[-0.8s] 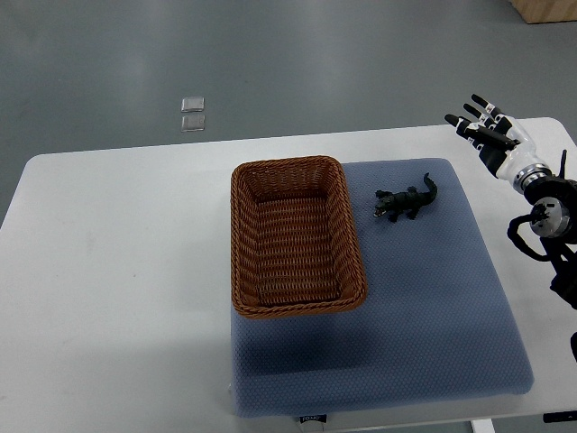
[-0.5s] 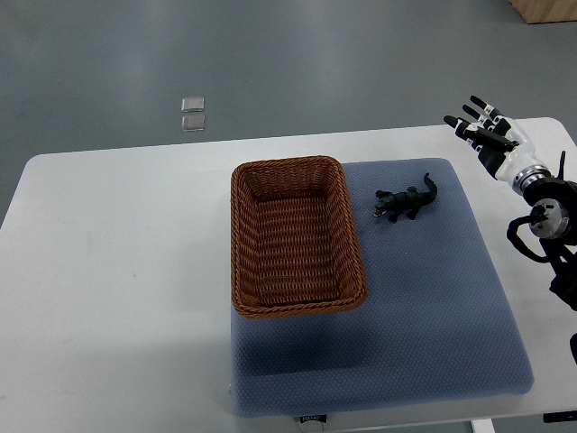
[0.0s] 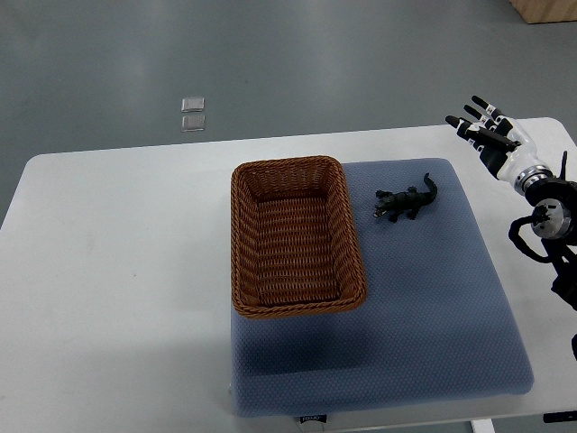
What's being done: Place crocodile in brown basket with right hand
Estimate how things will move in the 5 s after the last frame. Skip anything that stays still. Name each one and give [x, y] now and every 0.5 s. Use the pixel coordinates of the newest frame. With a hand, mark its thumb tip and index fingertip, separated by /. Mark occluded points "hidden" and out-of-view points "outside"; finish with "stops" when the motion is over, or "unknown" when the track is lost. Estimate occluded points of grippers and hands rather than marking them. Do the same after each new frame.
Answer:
right robot hand: [447, 118]/[473, 97] [448, 117]/[474, 96] [447, 115]/[474, 94] [447, 115]/[473, 93] [444, 117]/[471, 94] [430, 143]/[446, 106] [415, 170]/[421, 118] [422, 197]/[404, 144] [424, 214]/[393, 162] [417, 223]/[386, 172] [417, 217]/[388, 173]

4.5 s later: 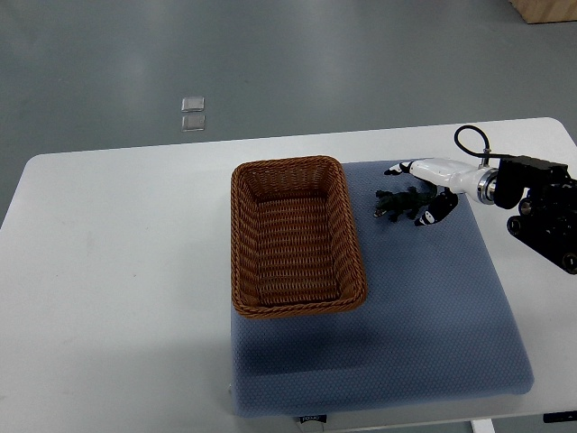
dark toy crocodile: [406, 200] [406, 194] [407, 187] [403, 172] [367, 147] [317, 167] [304, 206] [293, 237] stops
right robot hand: [417, 223]/[386, 172] [417, 217]/[388, 173] [417, 211]/[391, 174] [412, 196]/[389, 164] [378, 172]/[358, 133] [336, 191]/[311, 146] [324, 222]/[285, 175] [316, 245]/[265, 197] [327, 228]/[283, 176] [362, 173]/[348, 122] [396, 118]/[413, 69]

